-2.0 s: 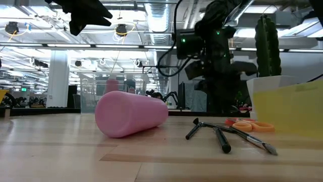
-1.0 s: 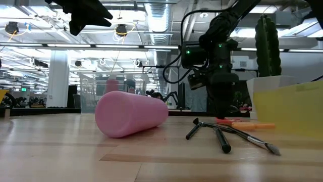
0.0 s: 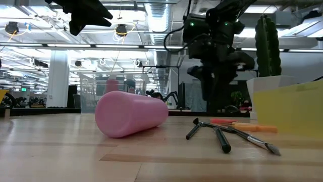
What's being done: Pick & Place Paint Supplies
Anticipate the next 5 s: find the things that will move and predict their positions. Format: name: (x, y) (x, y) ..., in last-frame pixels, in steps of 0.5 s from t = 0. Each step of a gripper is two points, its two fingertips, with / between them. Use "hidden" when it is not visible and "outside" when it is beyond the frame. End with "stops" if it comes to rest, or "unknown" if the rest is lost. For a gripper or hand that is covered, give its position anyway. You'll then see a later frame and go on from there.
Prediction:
red-handled scissors: (225, 122) (225, 122) (224, 122) (221, 122) (218, 122) (218, 122) (217, 122) (217, 122) (214, 113) (210, 98) (206, 83)
robot's right gripper: (212, 100)/(205, 100) (211, 100)/(214, 103) (212, 103)/(219, 105) (213, 120)/(219, 121) (209, 119)/(216, 120) (208, 116)/(213, 117) (203, 112)/(207, 113) (205, 118)/(210, 119) (212, 127)/(216, 127) (213, 126)/(213, 126) (198, 87)/(198, 87)

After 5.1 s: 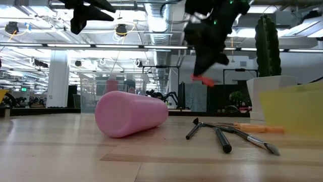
red-handled scissors: (205, 80) (195, 53) (189, 44) (187, 40) (185, 38) (183, 32) (179, 32) (154, 36) (129, 40) (62, 37) (5, 33)
robot's left gripper: (114, 20)/(116, 13) (140, 21)/(143, 13) (174, 38)/(180, 26) (187, 40)/(192, 29) (188, 39)/(193, 28) (187, 41)/(192, 30) (190, 34)/(191, 33) (187, 43)/(188, 42) (141, 51)/(142, 50) (59, 34)/(60, 32) outside
robot's right gripper: (194, 75)/(194, 75) (187, 49)/(187, 49) (181, 36)/(181, 36) (180, 35)/(180, 35) (178, 31)/(178, 31) (174, 22)/(174, 22) (173, 19)/(174, 20) outside/(179, 11) (193, 8)/(196, 20) (193, 14)/(196, 24) (193, 14)/(197, 24)

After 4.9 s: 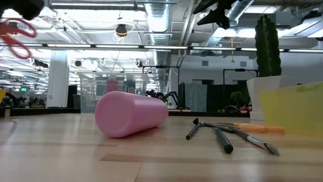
robot's left gripper: outside outside outside outside outside outside outside outside outside outside (63, 24)/(67, 14)
robot's right gripper: (193, 14)/(197, 24) (193, 14)/(197, 24) (193, 14)/(197, 24) (193, 14)/(197, 24) (193, 16)/(197, 26) (194, 17)/(197, 27) (194, 17)/(197, 27) (194, 17)/(197, 27) (194, 17)/(197, 27) (194, 16)/(197, 26) (203, 22)/(207, 31)

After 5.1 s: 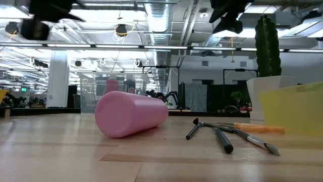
light pink paint bottle: (131, 114) (131, 114) (131, 114) (131, 114) (131, 114) (131, 114) (127, 113) (124, 113) (124, 84) (122, 58) (116, 44)
robot's left gripper: (85, 21)/(89, 11) (147, 2)/outside (166, 22)/(170, 14) (169, 64)/(187, 47) (145, 98)/(165, 90) (144, 110)/(164, 103) (145, 118)/(164, 112) (152, 115)/(161, 112) (152, 75)/(160, 72) (121, 36)/(127, 34) (114, 24)/(119, 23)
robot's right gripper: (210, 24)/(212, 33) (219, 17)/(221, 27) (228, 5)/(230, 17) outside/(238, 9) outside/(240, 9) outside/(240, 9) outside/(240, 9) outside/(240, 9) outside/(241, 8) outside/(243, 10) outside/(242, 11)

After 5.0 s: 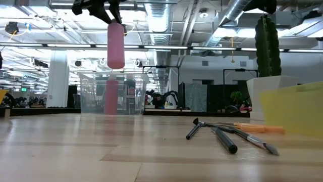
light pink paint bottle: (116, 44) (116, 43) (119, 52) (118, 69) (118, 80) (121, 89) (119, 92) stops
robot's left gripper: (114, 24)/(119, 23) (112, 23)/(118, 23) (118, 26)/(123, 27) (115, 48)/(121, 48) (112, 55)/(118, 55) (119, 66)/(124, 66) (118, 69)/(123, 70) (115, 72)/(121, 72) (112, 69)/(125, 69) (118, 46)/(128, 45) (136, 24)/(142, 16)
robot's right gripper: outside/(242, 11) (241, 0)/(242, 11) (240, 2)/(242, 13) (239, 6)/(242, 15) (237, 8)/(241, 17) (235, 10)/(239, 19) (235, 10)/(239, 19) (235, 10)/(239, 19) (235, 9)/(238, 19) (233, 7)/(236, 17) (222, 22)/(227, 31)

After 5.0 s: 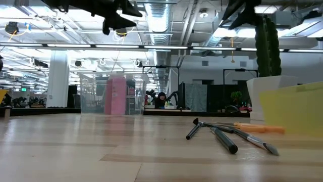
yellow plastic bin: (295, 109) (295, 109) (295, 109) (295, 109) (295, 109) (295, 109) (295, 109) (296, 109) (299, 110) (303, 111) (302, 111)
robot's left gripper: (136, 24)/(142, 16) (132, 17)/(137, 9) (132, 25)/(137, 17) stops
robot's right gripper: (222, 22)/(227, 31) (202, 47)/(212, 55) (198, 48)/(212, 57) (205, 69)/(221, 76) (212, 91)/(229, 95) (228, 95)/(246, 99) (229, 98)/(237, 101) (254, 100)/(254, 101) (275, 114)/(269, 114) (277, 124)/(269, 123) (259, 118)/(254, 118)

